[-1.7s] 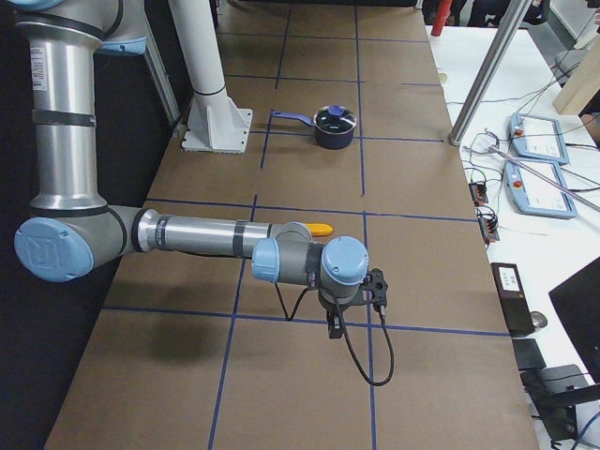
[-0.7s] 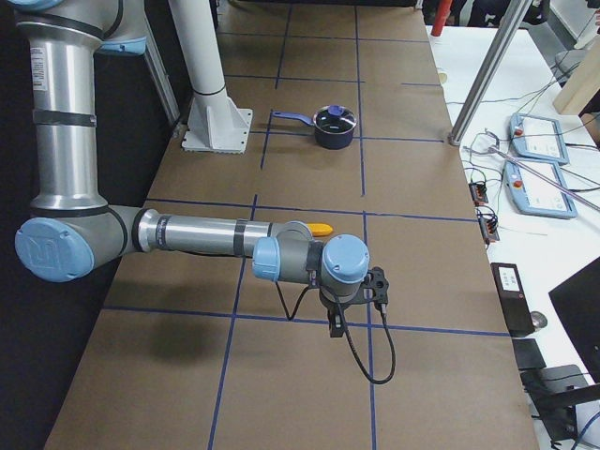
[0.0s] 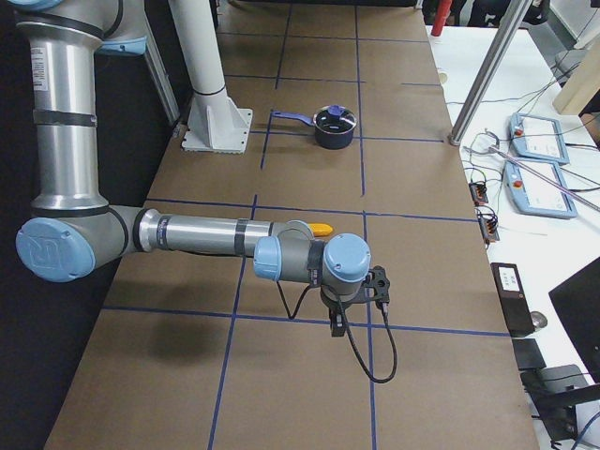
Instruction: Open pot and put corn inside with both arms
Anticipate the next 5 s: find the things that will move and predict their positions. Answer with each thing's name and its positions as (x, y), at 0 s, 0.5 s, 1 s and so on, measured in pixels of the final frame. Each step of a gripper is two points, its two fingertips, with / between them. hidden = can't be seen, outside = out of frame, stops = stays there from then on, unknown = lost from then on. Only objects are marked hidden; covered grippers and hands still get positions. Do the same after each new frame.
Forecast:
robot's left gripper: outside outside outside/(344, 4) (335, 32)/(333, 44) (336, 59)/(336, 72) (337, 80)/(339, 93) (338, 98)/(341, 111) (336, 101)/(340, 115) (334, 104)/(337, 118) stops

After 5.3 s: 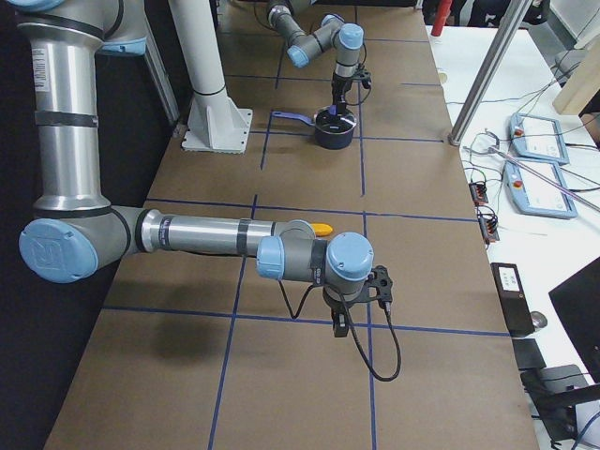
glass lid with blue knob: (335, 118) (339, 115) (342, 111) (337, 99) (333, 89) (331, 84) (330, 88) (330, 92) (329, 96) stops
robot's left gripper: (333, 108)/(337, 120) (335, 108)/(338, 118) (341, 101)/(344, 110) (338, 90)/(341, 98) (330, 77)/(332, 85) (329, 75)/(331, 83) (329, 81)/(331, 89) (329, 87)/(332, 95) stops
robot's right gripper: (334, 293)/(338, 327) (335, 291)/(339, 326) (335, 291)/(339, 325) (336, 289)/(340, 324) (335, 289)/(339, 324) (341, 284)/(346, 318) (344, 282)/(349, 316) (347, 274)/(351, 308) (354, 251)/(354, 282) (354, 228)/(350, 256) (350, 221)/(346, 247)

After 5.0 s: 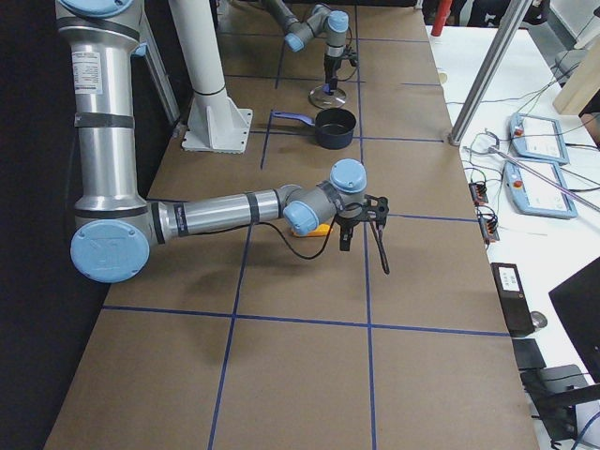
yellow corn cob: (313, 230) (313, 230) (313, 230) (313, 230) (314, 228) (315, 223) (321, 188) (327, 152) (332, 117) (332, 120) (331, 126)
robot's left gripper: (326, 85)/(329, 96) (326, 84)/(329, 95) (326, 76)/(329, 87) (328, 63)/(333, 73) (332, 54)/(338, 63) (335, 40)/(338, 48) (343, 16)/(344, 25) outside/(345, 8) outside outside outside
robot's right gripper: (350, 221)/(346, 247) (343, 215)/(339, 239) (328, 205)/(324, 228) (313, 214)/(309, 235) (308, 221)/(305, 238) (310, 218)/(308, 227) (321, 171)/(320, 180) (325, 129)/(323, 136) (329, 113)/(326, 120) (332, 110)/(329, 116) (336, 101)/(331, 115)

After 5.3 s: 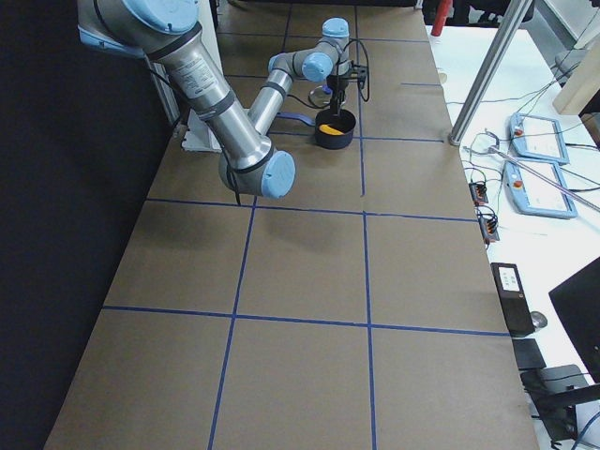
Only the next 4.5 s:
robot's right gripper: (341, 103)/(336, 119) (350, 135)/(350, 155) (353, 193)/(358, 218) (351, 236)/(356, 266) (333, 281)/(336, 315) (328, 291)/(328, 325) stops

